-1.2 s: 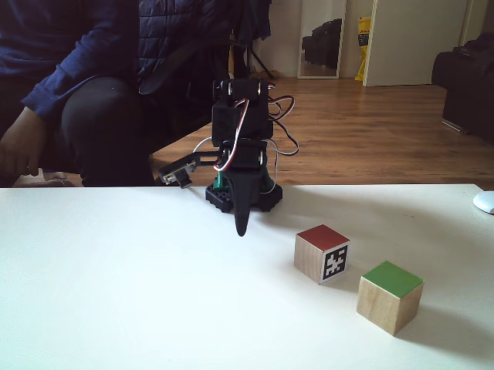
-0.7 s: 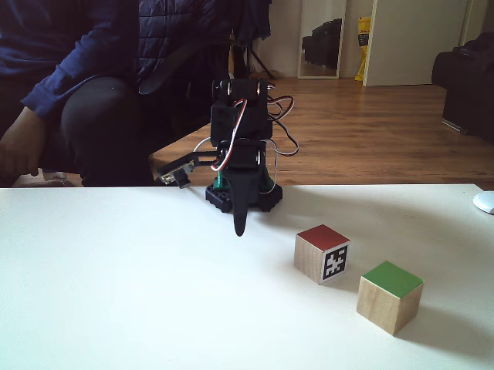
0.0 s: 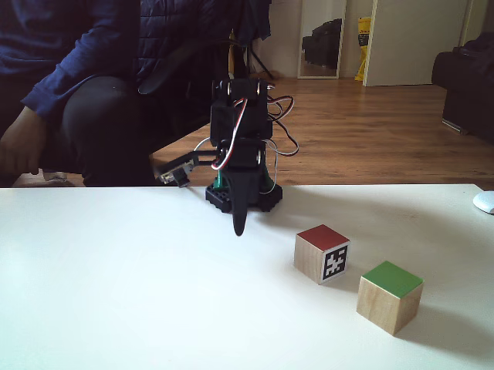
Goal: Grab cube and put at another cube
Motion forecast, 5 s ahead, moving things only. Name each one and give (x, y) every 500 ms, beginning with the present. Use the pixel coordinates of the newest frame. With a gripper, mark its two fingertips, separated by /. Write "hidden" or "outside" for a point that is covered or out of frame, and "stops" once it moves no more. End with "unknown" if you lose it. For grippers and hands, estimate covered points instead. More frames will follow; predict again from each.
wooden cube with green top: (390, 297) (390, 297) (390, 297) (390, 297) (390, 297) (390, 297) (390, 297) (390, 295) (388, 286) (387, 276) (375, 227)
gripper: (239, 236)/(239, 236) (274, 181)/(278, 175) (312, 185)/(341, 177) (349, 227)/(397, 242) (365, 255)/(425, 289) (375, 267)/(433, 303) (370, 275)/(425, 312) (362, 283)/(409, 318) (361, 282)/(396, 308) (365, 279)/(395, 301) (371, 210)/(403, 220)

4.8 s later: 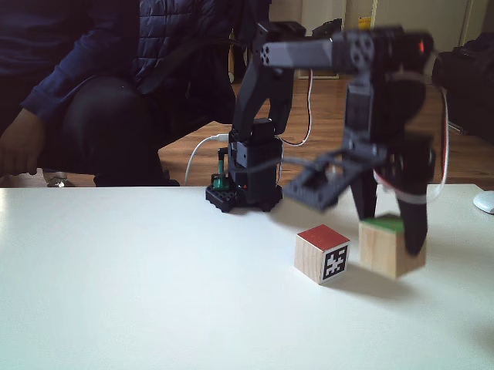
wooden cube with green top: (392, 244) (349, 201) (330, 197) (326, 201) (323, 207) (324, 217) stops
gripper: (373, 241)/(405, 258) (334, 199)/(360, 209) (316, 194)/(338, 207) (310, 194)/(331, 208) (309, 203)/(330, 218) (313, 212)/(334, 228) (309, 211)/(337, 237) (320, 177)/(357, 198) (276, 131)/(288, 113) (250, 194)/(250, 194) (239, 236)/(239, 236)

